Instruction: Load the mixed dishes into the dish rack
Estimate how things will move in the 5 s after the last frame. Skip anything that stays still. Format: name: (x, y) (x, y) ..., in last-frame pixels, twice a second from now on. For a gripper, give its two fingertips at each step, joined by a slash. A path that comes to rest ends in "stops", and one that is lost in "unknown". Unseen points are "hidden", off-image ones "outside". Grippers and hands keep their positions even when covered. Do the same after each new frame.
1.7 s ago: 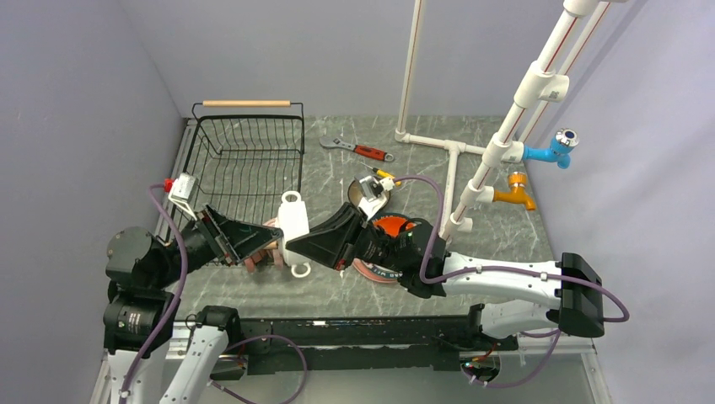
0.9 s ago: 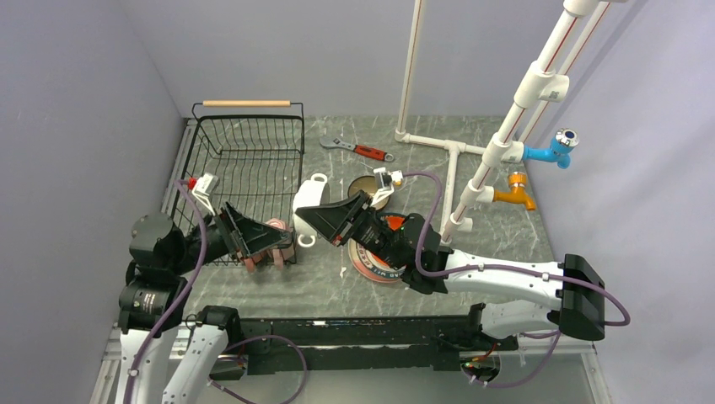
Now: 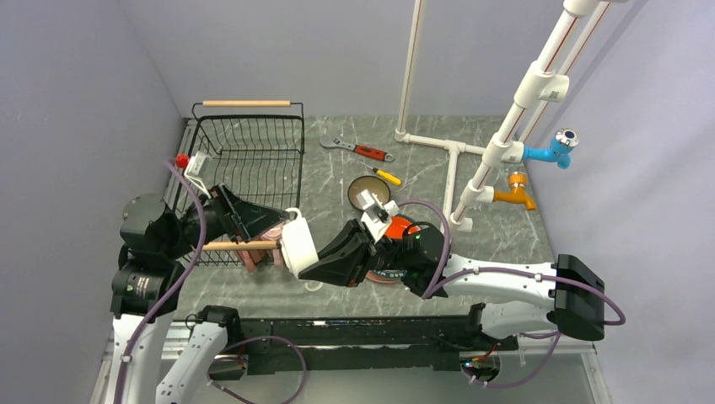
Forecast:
white two-handled bowl: (298, 247) (295, 250) (292, 250) (290, 249) (294, 244) (284, 228) (263, 207) (219, 186) (204, 198) (208, 220) (208, 234)
robot's left gripper: (280, 210)/(288, 211) (289, 213)/(290, 216) (289, 214)/(290, 216) (288, 211)/(289, 212) (292, 209)/(293, 209) (284, 195)/(285, 195) (262, 178)/(264, 178) (216, 147)/(220, 147) (196, 163)/(199, 162) (207, 199)/(211, 198) (205, 220)/(208, 219)
robot's right gripper: (298, 272)/(297, 270) (295, 276)/(294, 274) (289, 274)/(289, 272) (288, 275)/(287, 273) (287, 270)/(283, 243) (292, 247)/(302, 224) (314, 220)/(331, 206) (329, 232)/(348, 214) (347, 252)/(366, 231) (357, 259)/(375, 237) (358, 262)/(376, 239)

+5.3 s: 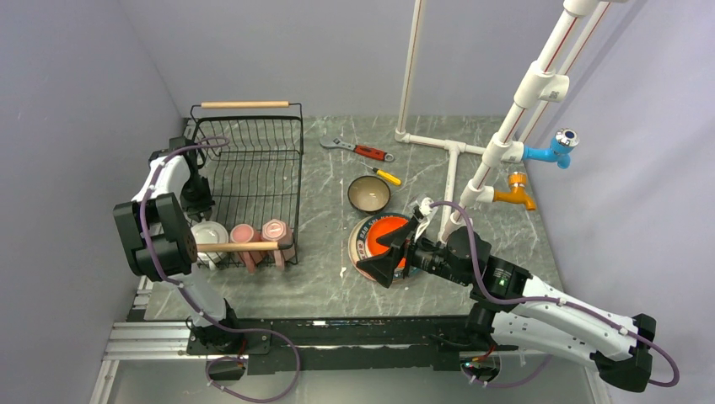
blue bowl with beige interior: (369, 194) (369, 194) (369, 194) (369, 194) (369, 194) (369, 194) (369, 194) (371, 194) (370, 190) (353, 178) (346, 175)
robot's left gripper: (205, 223)/(208, 223) (203, 226)/(215, 223) (196, 228)/(224, 220) (201, 197)/(234, 189) (260, 158)/(292, 161) (235, 174)/(270, 181) (240, 168)/(275, 174) (240, 167)/(275, 173) (244, 167)/(277, 166) (293, 176)/(314, 161) (317, 179)/(327, 153)
robot's right gripper: (357, 262)/(376, 240) (356, 262)/(375, 240) (354, 262)/(374, 241) (356, 254)/(382, 238) (352, 261)/(383, 250) (349, 220)/(376, 210) (350, 203)/(369, 194) (355, 211)/(358, 208) (352, 210)/(354, 208) (341, 195)/(342, 194) (336, 198)/(337, 196)

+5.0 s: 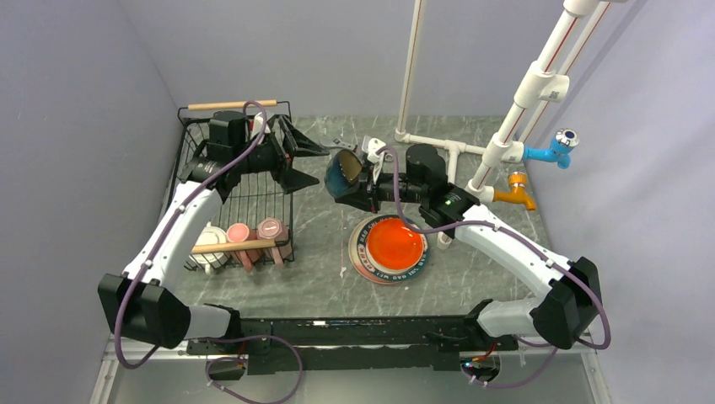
blue bowl with beige interior: (345, 175) (342, 171) (339, 164) (336, 168) (334, 171) (328, 171) (303, 165) (255, 168) (233, 182) (230, 193) (231, 203)
robot's left gripper: (318, 180)/(328, 153) (327, 178)/(338, 152) (326, 171)/(344, 147) (325, 176)/(342, 157) (323, 177)/(339, 160) (322, 178)/(339, 161) (294, 166)/(315, 152) (236, 165)/(266, 158) (217, 174)/(246, 174) (217, 193)/(243, 196) (216, 197)/(239, 201)
robot's right gripper: (336, 197)/(336, 195) (332, 193)/(333, 191) (329, 188)/(329, 185) (327, 193)/(328, 190) (325, 196)/(326, 191) (315, 208)/(321, 184) (316, 204)/(329, 169) (341, 159)/(374, 143) (350, 158)/(384, 148) (348, 161)/(381, 156) (353, 159)/(385, 157)

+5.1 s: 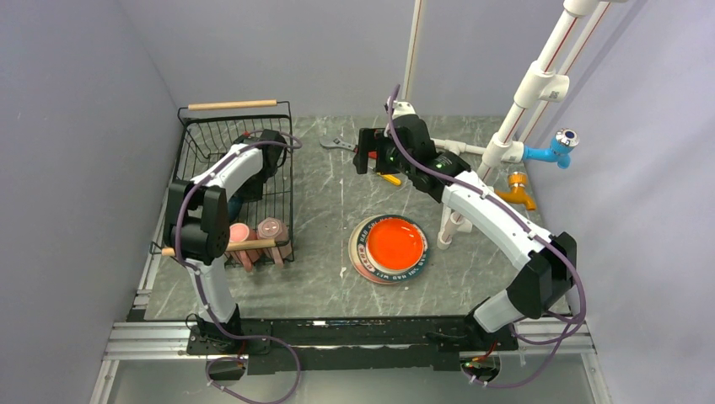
robot's left gripper: (215, 198)/(238, 202) (214, 199)/(237, 203) (214, 202)/(241, 209) (231, 206)/(262, 210) (236, 194)/(271, 190) (307, 196)/(333, 194) (361, 228)/(377, 230) (365, 240)/(378, 242) (328, 208)/(355, 211) (273, 172)/(308, 171) (260, 174)/(296, 171)
robot's right gripper: (355, 160)/(387, 158) (358, 162)/(390, 160) (361, 167)/(393, 162) (366, 170)/(397, 163) (370, 189)/(401, 180) (373, 227)/(400, 216) (393, 223)/(421, 213) (396, 225)/(424, 217) (387, 242)/(412, 233) (367, 254)/(386, 245) (365, 252)/(375, 247)

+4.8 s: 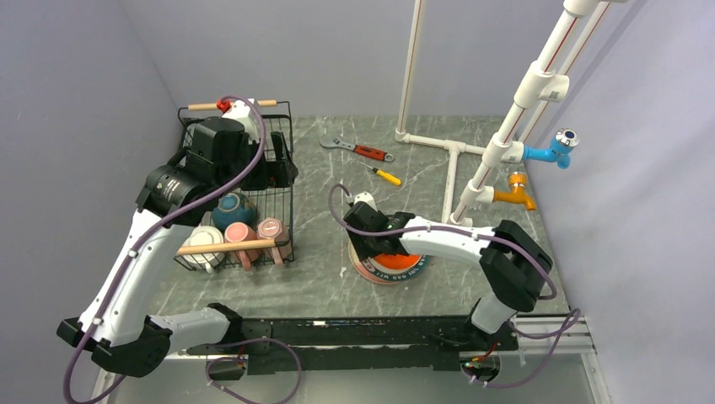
orange plate: (394, 243) (390, 239) (387, 238) (387, 239) (388, 239) (388, 237) (386, 231) (359, 194) (281, 143) (224, 135) (197, 135)
robot's left gripper: (260, 173)/(297, 170) (259, 173)/(295, 171) (281, 178)/(312, 175) (313, 204)/(337, 195) (348, 217)/(367, 209) (364, 231)/(378, 226) (371, 227)/(371, 227) (348, 192)/(348, 192) (260, 136)/(260, 136) (208, 137)/(208, 137) (190, 145)/(190, 145)
robot's right gripper: (361, 252)/(376, 245) (366, 246)/(367, 246) (359, 243)/(359, 243) (363, 245)/(363, 245) (368, 245)/(369, 245) (368, 243)/(369, 242) (369, 239)/(370, 239) (365, 218)/(380, 209) (371, 207)/(391, 200) (366, 204)/(386, 197) (360, 207)/(382, 198)

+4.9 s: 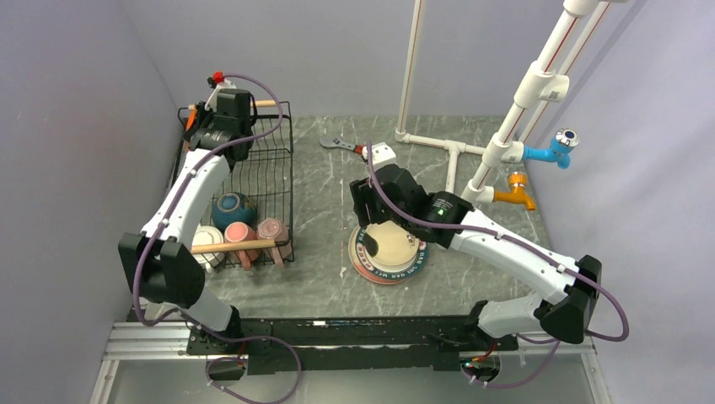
orange plate: (195, 129) (200, 150) hidden hidden hidden hidden hidden (199, 167) stops
robot's left gripper: (187, 137)/(187, 137) (195, 155)/(195, 155) (194, 161)/(194, 161) (196, 163)/(196, 163) (191, 158)/(191, 158) (186, 158)/(186, 158) (187, 165)/(196, 167) (176, 162)/(204, 166) (184, 159)/(219, 155) (247, 182)/(275, 169) (276, 192)/(299, 175)
robot's right gripper: (356, 208)/(378, 199) (371, 204)/(393, 197) (371, 203)/(392, 197) (370, 200)/(391, 195) (370, 204)/(391, 198) (371, 203)/(392, 197) (372, 202)/(393, 197) (370, 203)/(392, 198) (372, 211)/(393, 205) (362, 258)/(378, 242) (371, 264)/(383, 248)

